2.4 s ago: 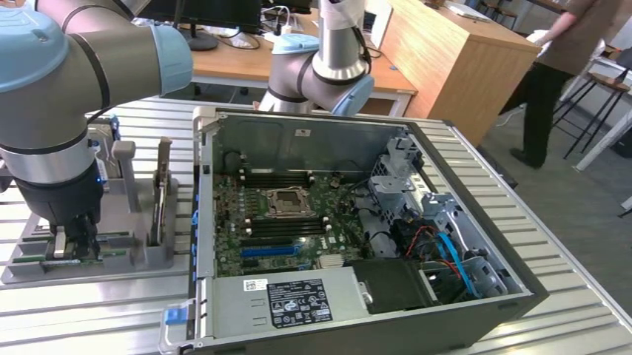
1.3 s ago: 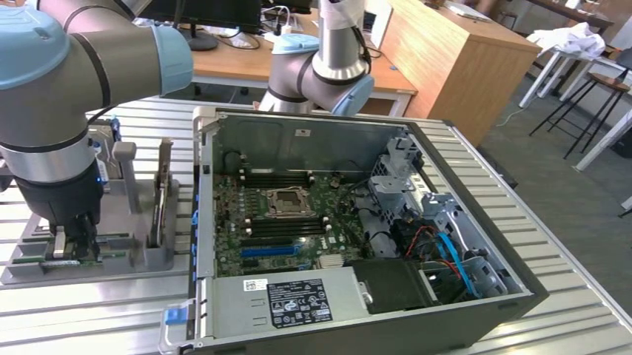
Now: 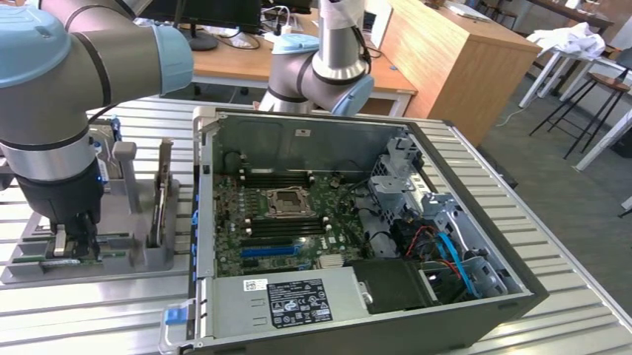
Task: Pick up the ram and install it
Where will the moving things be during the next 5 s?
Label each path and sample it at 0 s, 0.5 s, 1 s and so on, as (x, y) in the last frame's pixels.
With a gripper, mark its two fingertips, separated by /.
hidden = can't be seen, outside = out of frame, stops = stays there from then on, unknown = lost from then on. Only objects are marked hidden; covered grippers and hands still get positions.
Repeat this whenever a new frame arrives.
green RAM stick: (69, 260) (69, 260) (69, 259) (68, 258) (67, 254) (66, 249) (64, 243) (61, 238) (58, 233) (57, 227) (55, 222)
gripper: (90, 255)/(90, 256) (90, 255)/(90, 256) (90, 254)/(90, 255) (89, 252)/(89, 253) (88, 249)/(88, 250) (87, 245)/(86, 246) (85, 240)/(84, 241) (82, 233)/(82, 234) (80, 227)/(79, 228) (78, 221)/(77, 222) (75, 215)/(75, 216)

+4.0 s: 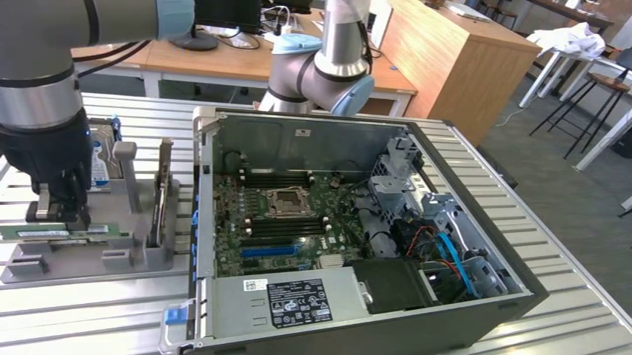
green RAM stick: (58, 233) (57, 227) (55, 222) (54, 216) (52, 210) (50, 206) (49, 202) (47, 197) (44, 191) (42, 183) (40, 176)
gripper: (80, 227)/(79, 228) (78, 221)/(77, 222) (75, 215)/(75, 216) (73, 208)/(72, 209) (71, 204)/(71, 205) (71, 204)/(71, 205) (69, 200)/(69, 201) (67, 193)/(66, 194) (65, 187)/(64, 188) (62, 180)/(61, 181) (59, 172)/(58, 173)

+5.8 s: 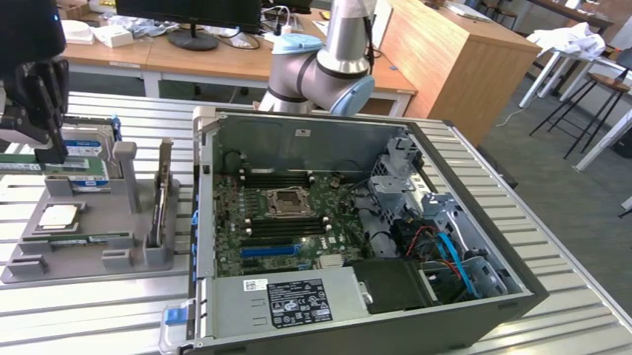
green RAM stick: (35, 165) (31, 158) (27, 151) (25, 145) (30, 145) (35, 144) (40, 144) (47, 144) (60, 145) (72, 145) (84, 145)
gripper: (54, 159)/(53, 160) (51, 152)/(50, 153) (48, 145)/(48, 146) (46, 138)/(45, 139) (46, 137)/(45, 138) (46, 137)/(46, 138) (57, 138)/(56, 139) (71, 138)/(71, 139) (86, 139)/(85, 140) (98, 139)/(97, 140) (110, 140)/(109, 141)

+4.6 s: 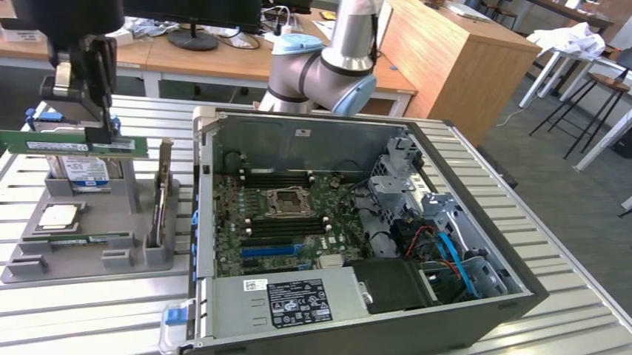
green RAM stick: (75, 145) (87, 145) (99, 145) (111, 146) (125, 147) (139, 147) (154, 148) (168, 148) (183, 148) (198, 149) (211, 149)
gripper: (100, 139)/(100, 140) (112, 140)/(111, 141) (122, 140)/(121, 141) (134, 140)/(134, 141) (147, 141)/(146, 142) (161, 141)/(161, 142) (176, 142)/(175, 143) (190, 142)/(190, 143) (205, 143)/(204, 144) (218, 144)/(218, 144) (232, 144)/(232, 145)

